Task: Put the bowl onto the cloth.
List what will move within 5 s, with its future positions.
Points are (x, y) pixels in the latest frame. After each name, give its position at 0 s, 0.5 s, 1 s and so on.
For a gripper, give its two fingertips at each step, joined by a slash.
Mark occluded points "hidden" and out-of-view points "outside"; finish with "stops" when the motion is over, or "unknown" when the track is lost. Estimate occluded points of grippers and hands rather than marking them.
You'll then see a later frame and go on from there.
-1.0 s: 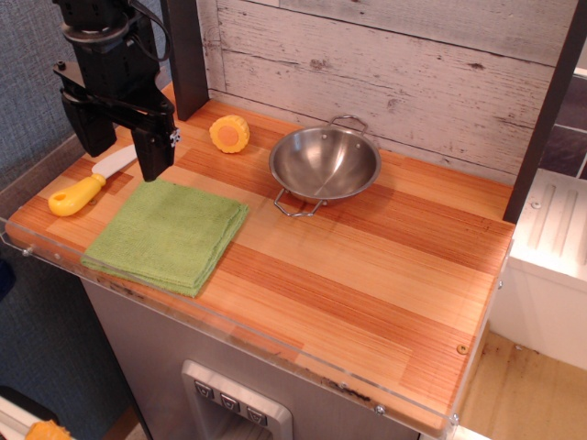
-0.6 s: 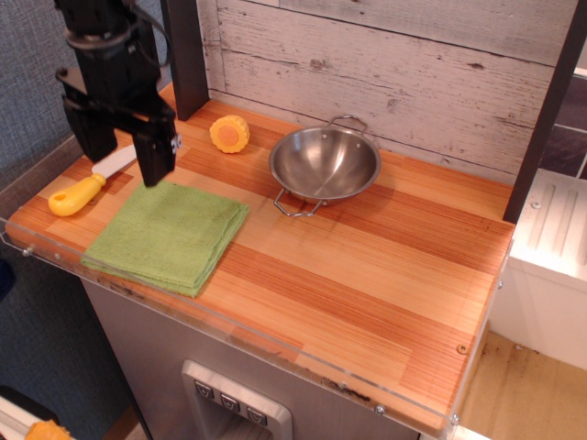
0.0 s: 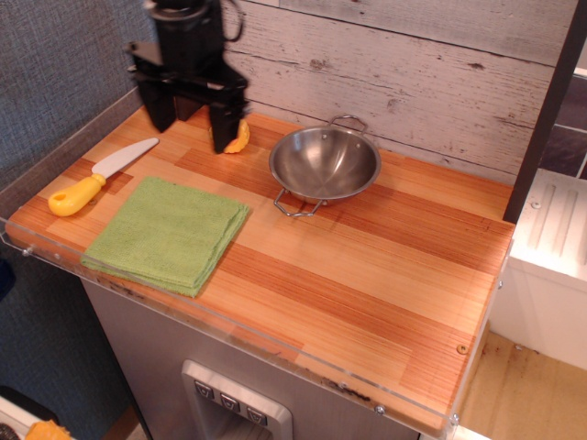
steel bowl with handles: (325, 165) (325, 165) (325, 165) (323, 170) (338, 179) (318, 172) (233, 176) (164, 196) (157, 210) (155, 209) (139, 212)
black robot gripper: (163, 130)/(219, 152) (213, 139)/(272, 154) (238, 169)/(296, 183) (258, 182)/(295, 193) (280, 178)/(292, 182) (260, 158)/(272, 163) (175, 158)/(187, 163) (107, 181)/(120, 186) (100, 196)/(113, 202) (94, 192)/(118, 199) (68, 191)/(129, 206)

